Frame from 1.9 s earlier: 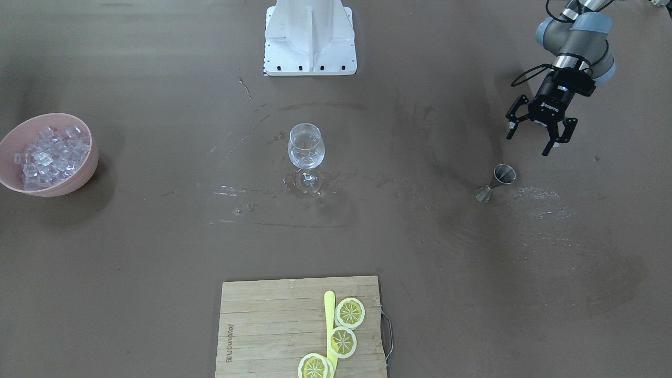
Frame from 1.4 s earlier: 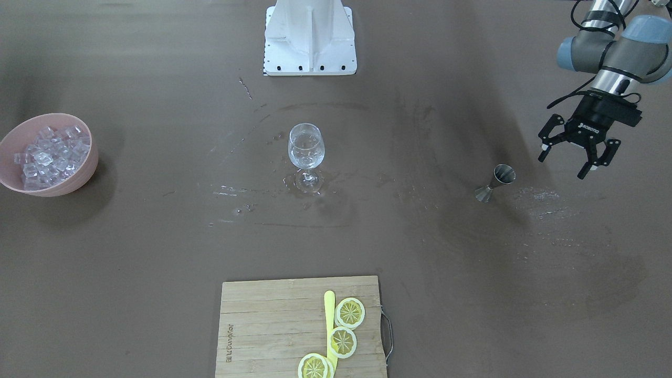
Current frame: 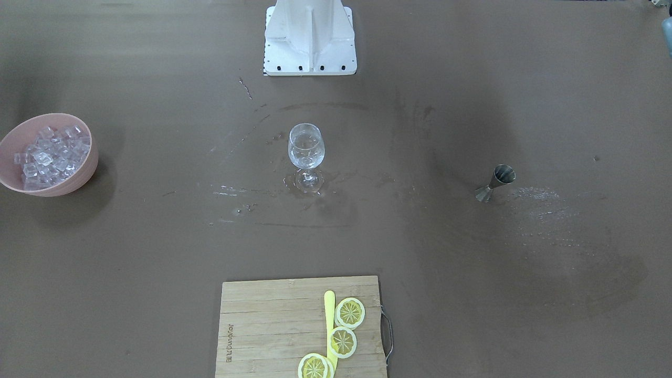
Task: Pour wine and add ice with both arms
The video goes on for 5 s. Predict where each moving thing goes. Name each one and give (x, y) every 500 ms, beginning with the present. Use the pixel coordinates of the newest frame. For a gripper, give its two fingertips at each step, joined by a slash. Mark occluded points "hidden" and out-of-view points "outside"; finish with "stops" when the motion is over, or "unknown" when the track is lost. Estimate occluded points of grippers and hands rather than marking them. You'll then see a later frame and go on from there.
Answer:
clear ice cube: (43, 159) (43, 159) (43, 159) (43, 159) (43, 159) (43, 159) (43, 159) (43, 159) (43, 159) (57, 160) (87, 164)
robot's right gripper: outside outside outside outside (22, 157)/outside (56, 162)/(16, 158) (51, 161)/(23, 158) (52, 160)/(29, 158) (48, 161)/(35, 159) (53, 158)/(41, 157) (85, 166)/(73, 168)

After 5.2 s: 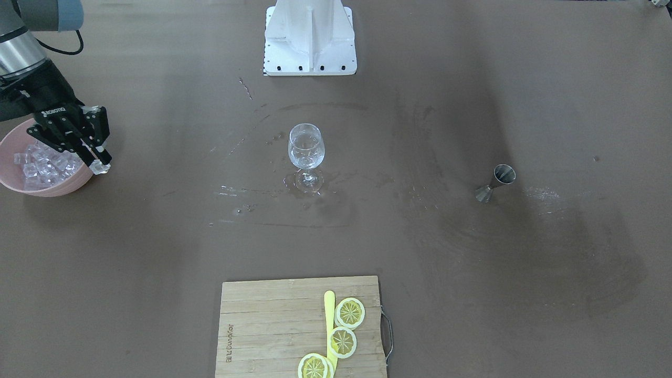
clear ice cube: (100, 166) (161, 151) (222, 136) (261, 129) (280, 127) (298, 126) (303, 134) (305, 145) (306, 152) stops
robot's right gripper: (109, 165)/(97, 168) (189, 158)/(176, 160) (242, 139)/(229, 139) (277, 118)/(264, 117) (300, 116)/(288, 115) (310, 124)/(297, 124) (308, 127)/(295, 127) (313, 127)/(291, 126) (322, 124)/(277, 122) (267, 156)/(218, 154) (128, 189)/(70, 193)

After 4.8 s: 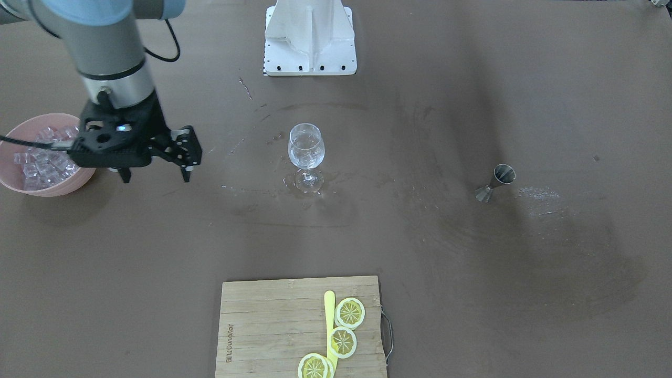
robot's right gripper: (187, 180)/(132, 182) (41, 188)/outside outside outside outside outside outside outside outside stops

